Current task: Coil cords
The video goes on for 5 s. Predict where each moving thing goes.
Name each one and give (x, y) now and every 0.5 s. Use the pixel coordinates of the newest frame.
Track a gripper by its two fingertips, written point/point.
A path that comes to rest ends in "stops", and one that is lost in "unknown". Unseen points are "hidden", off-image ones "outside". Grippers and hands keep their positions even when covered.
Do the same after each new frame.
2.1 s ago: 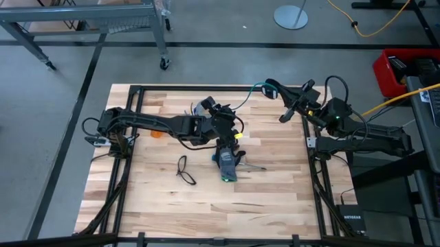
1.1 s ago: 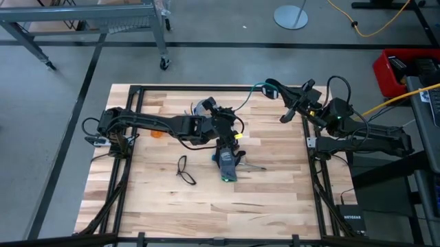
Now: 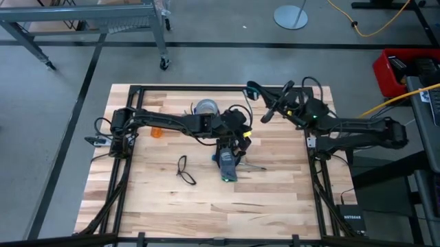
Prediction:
green cord: (249, 96) (243, 108) (243, 117) (248, 120) (252, 118) (256, 116) (265, 113) (272, 113) (273, 115) (269, 118) (267, 116)
round black spool: (252, 92) (241, 106) (243, 117) (249, 121) (254, 120) (258, 119) (267, 116) (274, 116) (275, 118) (272, 121) (271, 119)
robot's left gripper: (251, 129)/(251, 129) (251, 130)/(251, 130) (251, 127)/(251, 127) (243, 121)/(243, 121) (239, 123)/(239, 123) (248, 116)/(248, 116) (257, 113)/(257, 113) (262, 115)/(262, 116) stops
robot's right gripper: (260, 86)/(260, 86) (246, 100)/(246, 100) (247, 111)/(247, 111) (251, 116)/(251, 116) (260, 113)/(260, 113) (263, 113)/(263, 113) (272, 108)/(272, 108) (282, 108)/(282, 108) (281, 109)/(281, 109) (276, 113)/(276, 113) (276, 113)/(276, 112)

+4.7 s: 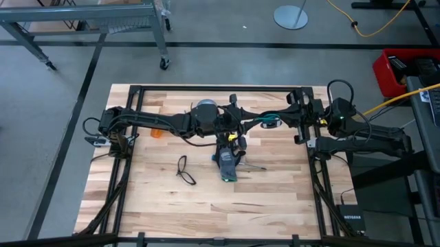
green cord: (267, 119) (267, 115) (238, 109) (205, 110) (197, 139) (200, 152) (197, 152) (193, 152) (191, 159) (189, 168) (188, 168)
round black spool: (270, 121) (271, 117) (241, 112) (208, 113) (197, 141) (201, 152) (198, 151) (195, 151) (196, 153) (197, 157) (197, 157)
robot's left gripper: (263, 116)/(263, 119) (262, 114)/(262, 114) (250, 106)/(250, 106) (202, 112)/(202, 112) (188, 138)/(188, 138) (195, 151)/(195, 151) (191, 153)/(191, 153) (188, 152)/(188, 152) (188, 154)/(190, 153) (187, 155)/(190, 155) (191, 146)/(194, 145)
robot's right gripper: (276, 113)/(276, 113) (278, 110)/(277, 106) (298, 105)/(298, 101) (302, 108)/(302, 104) (298, 110)/(298, 106) (297, 114)/(297, 110) stops

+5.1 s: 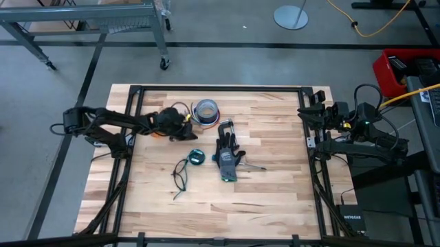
robot's left gripper: (194, 141)/(197, 141) (195, 117)/(195, 118) (178, 109)/(177, 109) (163, 116)/(163, 116) (157, 125)/(157, 125) (165, 134)/(165, 134) (168, 141)/(168, 141) (169, 145)/(169, 145) (169, 147)/(168, 147) (171, 149)/(171, 149) (173, 143)/(173, 143)
robot's right gripper: (297, 114)/(297, 110) (299, 113)/(298, 109) (323, 112)/(322, 108) (311, 121)/(310, 117) (297, 128)/(296, 125) (288, 131)/(288, 128) (281, 134)/(280, 132) (277, 136)/(277, 134) (276, 137)/(276, 135) (275, 139)/(275, 136) (272, 132)/(272, 130)

